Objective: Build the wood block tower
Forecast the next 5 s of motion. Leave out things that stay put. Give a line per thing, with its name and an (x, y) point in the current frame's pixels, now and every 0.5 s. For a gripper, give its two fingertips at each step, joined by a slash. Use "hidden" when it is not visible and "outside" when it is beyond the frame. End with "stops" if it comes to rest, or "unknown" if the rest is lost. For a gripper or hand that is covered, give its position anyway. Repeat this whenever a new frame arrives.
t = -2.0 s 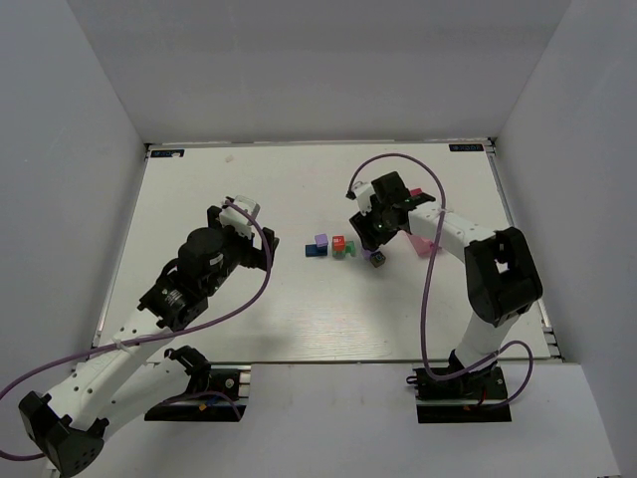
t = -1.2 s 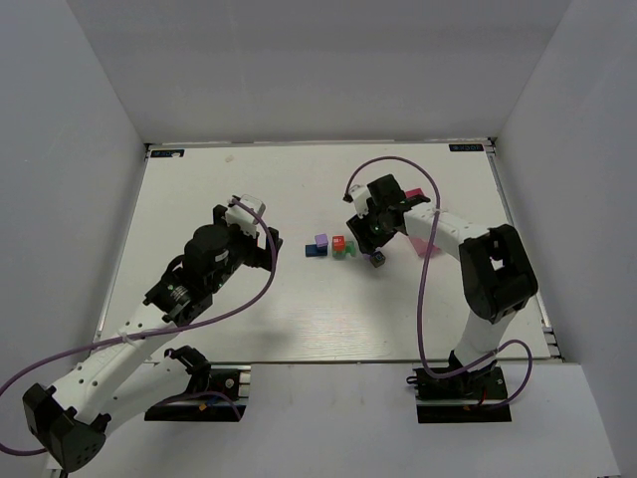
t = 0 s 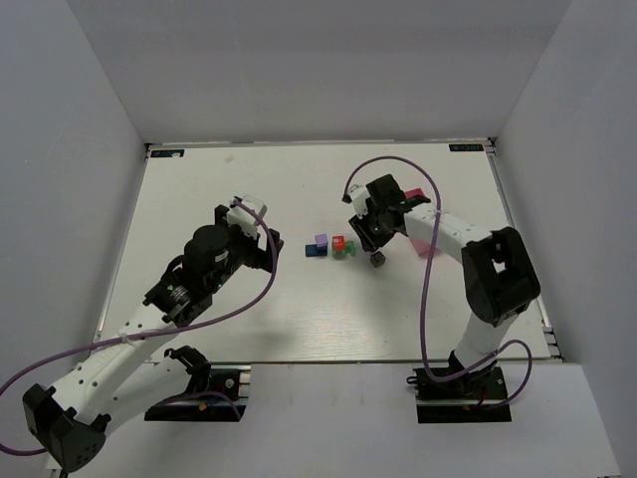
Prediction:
purple wooden cube: (368, 250) hidden hidden hidden hidden hidden hidden hidden (337, 239) hidden (337, 239)
left gripper: (242, 210)/(283, 241) (243, 212)/(283, 243) (243, 213)/(284, 245) (243, 214)/(284, 246) (242, 215)/(283, 246) (242, 215)/(283, 246) (242, 215)/(283, 246) (242, 215)/(283, 246) (242, 215)/(283, 246) (242, 218)/(283, 248) (271, 212)/(298, 227)
right gripper: (364, 250)/(375, 249) (353, 242)/(365, 245) (339, 237)/(351, 242) (331, 235)/(343, 241) (330, 237)/(341, 243) (330, 237)/(341, 243) (328, 238)/(342, 245) (326, 240)/(342, 248) (324, 241)/(343, 251) (334, 242)/(358, 250) (372, 245)/(387, 255)

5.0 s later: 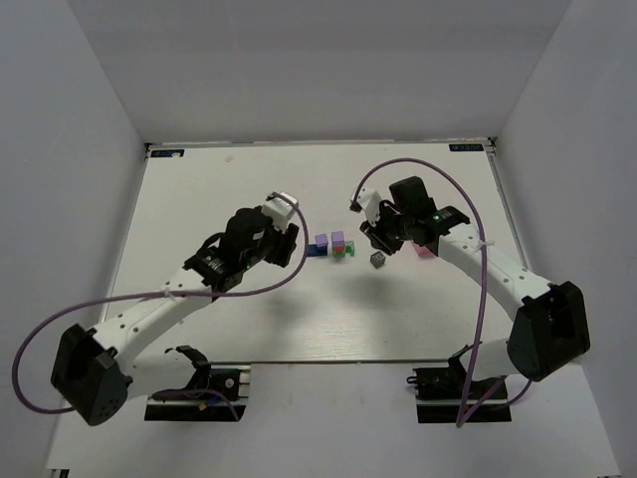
left gripper: (271, 212)/(298, 227) (303, 216)/(317, 223) (307, 214)/(321, 220) (309, 220)/(321, 225) (309, 223)/(320, 228) (310, 224)/(321, 229) (310, 224)/(321, 229) (305, 216)/(320, 221) (293, 205)/(318, 213) (273, 207)/(309, 225) (270, 205)/(306, 223)

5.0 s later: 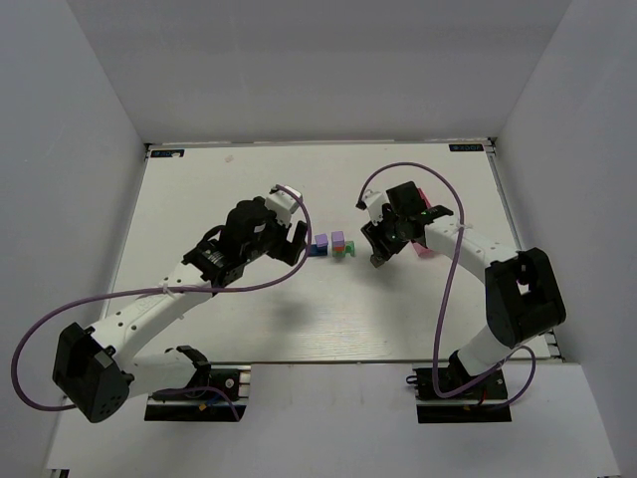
left gripper: (270, 205)/(306, 223) (270, 205)/(306, 223) (270, 205)/(306, 223) (269, 205)/(305, 224) (266, 205)/(303, 225) (265, 205)/(302, 226) (259, 204)/(297, 230) (254, 207)/(295, 238) stops
right gripper: (373, 251)/(385, 260) (372, 259)/(383, 266) (372, 262)/(383, 267) (372, 257)/(384, 263) (372, 248)/(386, 255) (359, 228)/(373, 234) (333, 228)/(346, 233) (314, 230)/(326, 234) (313, 235)/(325, 237) stops

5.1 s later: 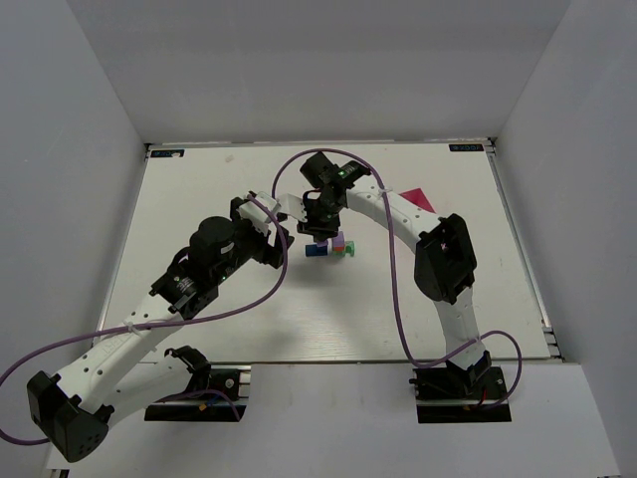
left gripper: (252, 206)/(294, 238) (252, 206)/(294, 238) (252, 206)/(294, 238) (252, 206)/(294, 238) (252, 206)/(294, 238) (252, 206)/(293, 238) (257, 213)/(291, 243) (264, 218)/(290, 242) (278, 211)/(300, 223) (303, 198)/(325, 203) (320, 197)/(340, 203)
right gripper: (315, 238)/(326, 239) (316, 237)/(327, 239) (317, 236)/(328, 238) (317, 236)/(328, 238) (315, 239)/(328, 241) (308, 240)/(329, 249) (325, 224)/(351, 240) (348, 216)/(374, 235) (375, 227)/(393, 240) stops

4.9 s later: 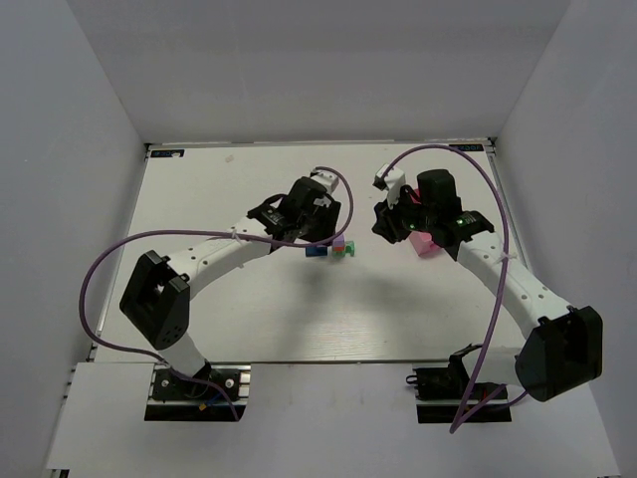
left gripper: (318, 198)/(339, 204) (325, 194)/(344, 198) (305, 211)/(317, 215) (302, 219)/(311, 223) (305, 219)/(314, 223) (307, 218)/(316, 222) (307, 218)/(316, 222) (307, 217)/(316, 221) (303, 211)/(317, 215) (286, 202)/(318, 210) (261, 212)/(300, 240)
right gripper: (374, 230)/(392, 243) (374, 230)/(392, 243) (368, 236)/(386, 244) (360, 236)/(378, 239) (355, 237)/(369, 238) (352, 240)/(364, 240) (350, 243)/(362, 241) (349, 243)/(360, 241) (355, 239)/(366, 240) (355, 230)/(370, 243) (371, 236)/(388, 252)

